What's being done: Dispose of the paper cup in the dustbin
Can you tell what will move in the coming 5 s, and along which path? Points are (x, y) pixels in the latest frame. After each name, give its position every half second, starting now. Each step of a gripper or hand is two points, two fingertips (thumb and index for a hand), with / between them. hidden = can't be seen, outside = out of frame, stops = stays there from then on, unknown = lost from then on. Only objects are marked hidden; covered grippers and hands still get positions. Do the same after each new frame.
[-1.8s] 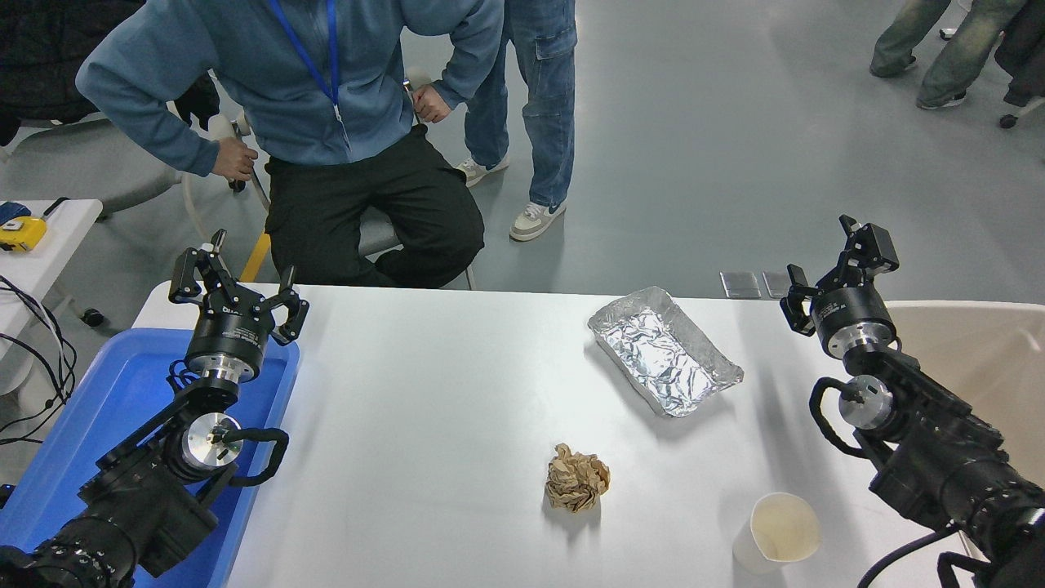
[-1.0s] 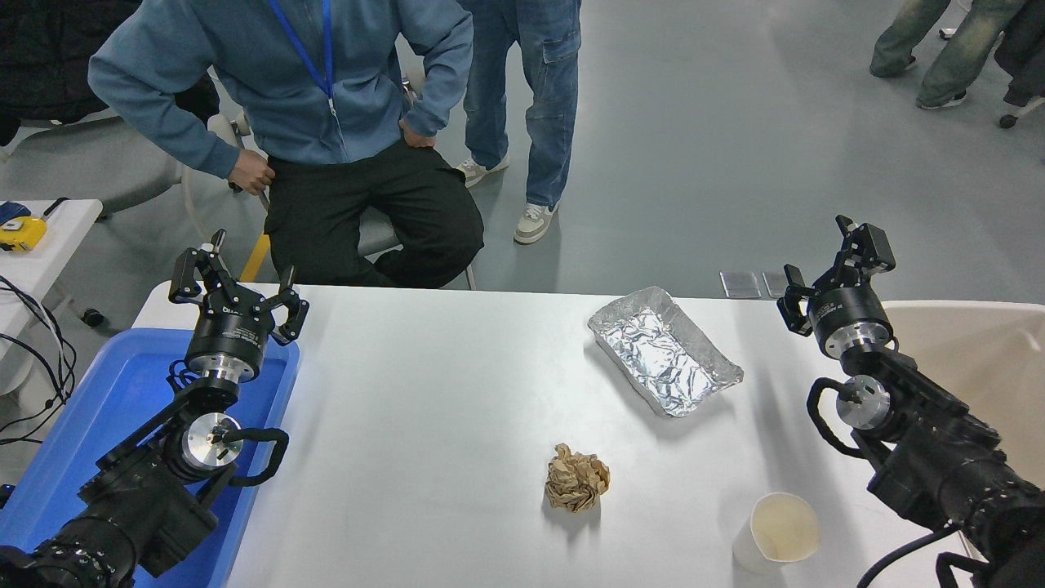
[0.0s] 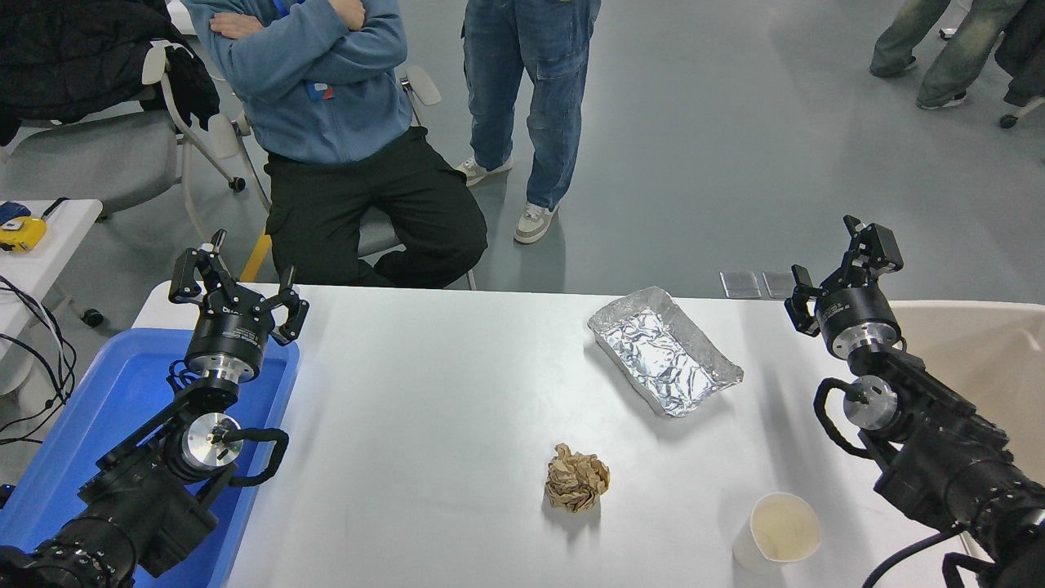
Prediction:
white paper cup: (777, 532) (777, 532) (777, 532) (777, 532) (777, 532) (777, 532) (777, 532) (777, 532) (776, 532) (773, 528) (786, 496)
right gripper: (797, 266)/(849, 217) (776, 259)/(818, 203) (758, 260)/(783, 198) (747, 299)/(736, 247) (741, 372)/(735, 365) (799, 482)/(795, 473) (812, 526)/(805, 518) (790, 529)/(782, 521) (781, 531)/(774, 522) (794, 527)/(783, 517) (822, 496)/(806, 487)
seated person's left hand (image left): (224, 15)/(209, 23) (231, 28)/(218, 36) (238, 38)/(227, 45) stops
seated person's right hand (image right): (348, 20)/(359, 26) (344, 31)/(353, 40) (343, 42)/(349, 52) stops

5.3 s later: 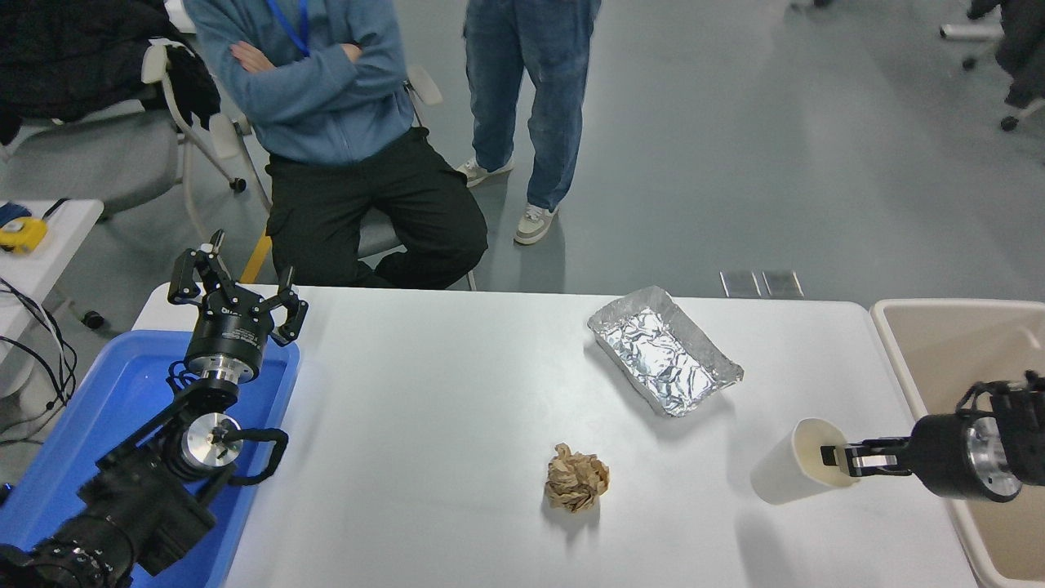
white paper cup: (803, 462) (849, 368) (889, 309) (921, 282) (970, 264) (1005, 304) (1006, 374) (1015, 407) (1030, 407) (1035, 402) hidden
right gripper: (839, 462)/(823, 454) (891, 367)/(873, 364) (936, 301)/(914, 301) (970, 278)/(948, 278) (996, 261)/(976, 260) outside (1041, 406)/(1028, 400) (1039, 423)/(1027, 433) outside outside outside
bystander's hand: outside outside outside outside outside (17, 131)/(20, 148) (27, 166)/(47, 167) (24, 169)/(48, 169) (23, 165)/(49, 167) (24, 162)/(52, 171) (23, 154)/(47, 165)

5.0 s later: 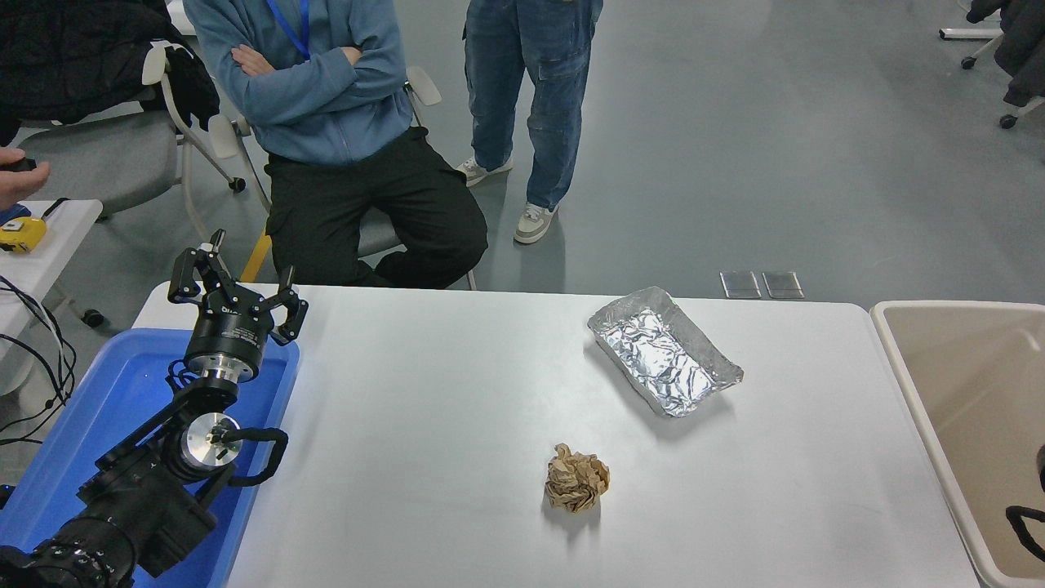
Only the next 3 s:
right gripper: outside outside (990, 357)/(1020, 316) (904, 273)/(966, 216) (825, 263)/(879, 207) (779, 287)/(827, 237) (768, 276)/(820, 229)
bystander's hand: (23, 154)/(47, 165) (31, 141)/(42, 144) (21, 122)/(23, 108) outside outside outside outside

